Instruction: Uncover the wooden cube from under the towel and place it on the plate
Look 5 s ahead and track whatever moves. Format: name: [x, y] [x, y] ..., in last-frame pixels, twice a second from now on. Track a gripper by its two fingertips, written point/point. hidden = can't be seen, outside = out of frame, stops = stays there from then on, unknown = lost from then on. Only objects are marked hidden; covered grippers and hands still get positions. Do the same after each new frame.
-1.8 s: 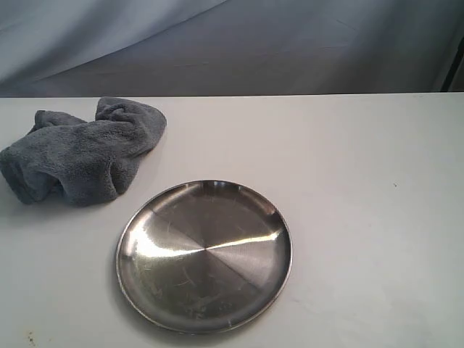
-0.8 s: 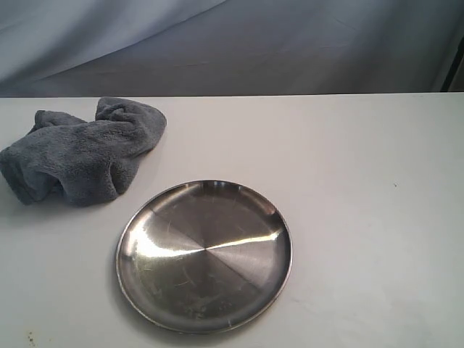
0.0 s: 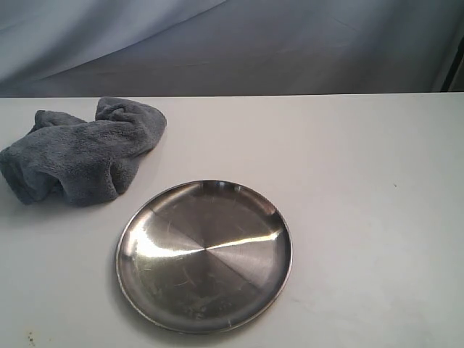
robot's left gripper: outside outside outside outside [35, 122]/[35, 122] [42, 126]/[42, 126] [70, 168]/[70, 168] [87, 88]/[87, 88] [13, 109]/[13, 109] [69, 148]/[69, 148] [86, 70]/[86, 70]

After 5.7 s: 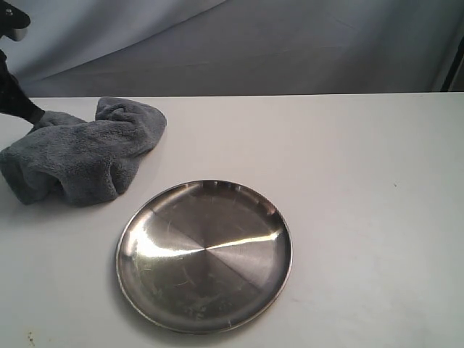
grey towel: [83, 151] [83, 151] [83, 151] [83, 151] [83, 151] [83, 152] [86, 150] [79, 155] [71, 156] [70, 157] [68, 126]
robot's left gripper: [19, 107]/[19, 107] [18, 114]/[25, 118] [9, 123]/[66, 150] [18, 139]/[72, 163] [27, 147]/[82, 166] [33, 154]/[80, 170] [56, 167]/[57, 168] [42, 133]/[43, 133] [38, 106]/[40, 106] [30, 60]/[31, 60] [2, 10]/[3, 10]

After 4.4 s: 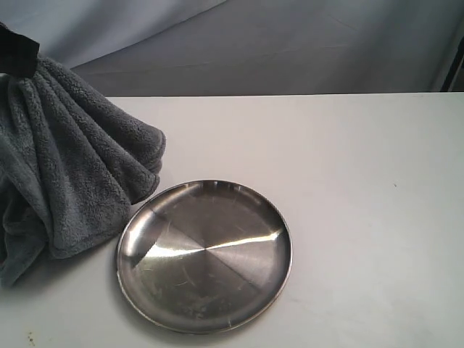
grey towel: [70, 164] [70, 128] [64, 115] [58, 102] [45, 94] [30, 207] [35, 232] [41, 251] [50, 262] [52, 267] [53, 271]
robot's left gripper: [31, 66]/[32, 67] [2, 12]/[4, 12] outside outside outside outside outside outside outside outside outside

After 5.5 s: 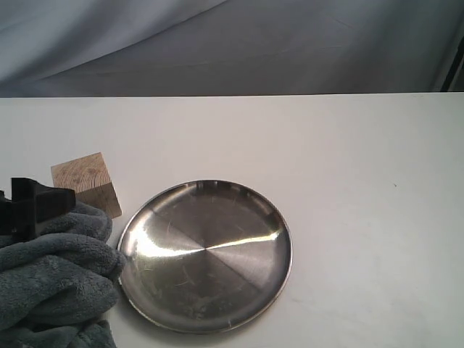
grey towel: [53, 274] [53, 274] [32, 287] [33, 274] [44, 257] [45, 276] stops
robot's left gripper: [5, 197]/[73, 197] [49, 225]/[79, 228] outside outside outside outside outside outside outside [81, 144]/[81, 144] [69, 126]/[92, 171]

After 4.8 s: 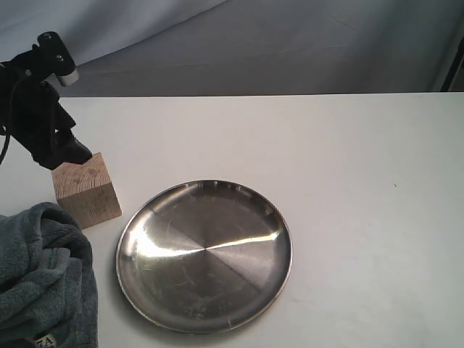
wooden cube: [86, 192] [86, 192] [91, 188] [91, 187] [91, 187] [90, 183] [90, 159] [113, 153] [165, 190] [215, 231] [214, 229]
robot's left gripper: [73, 126]/[89, 161] [73, 138]/[93, 183] [81, 137]/[102, 180] [74, 135]/[102, 174] [79, 149]/[106, 186] [85, 166]/[111, 201] [82, 155]/[107, 184] [88, 126]/[114, 154] [199, 166]/[224, 212] [213, 216]/[237, 258] [211, 206]/[235, 248]

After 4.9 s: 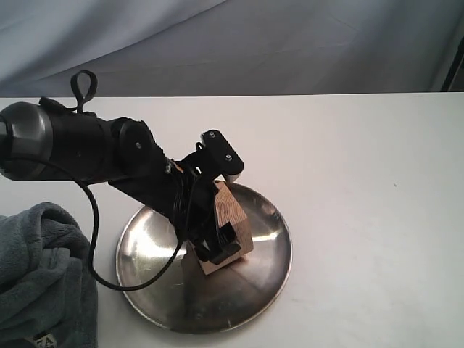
wooden cube: [217, 228] [202, 232] [203, 228] stops
robot's left gripper: [213, 207]/[237, 249] [200, 211]/[222, 254] [197, 204]/[227, 255] [191, 151]/[229, 205] [160, 64]/[203, 100] outside outside outside outside outside outside

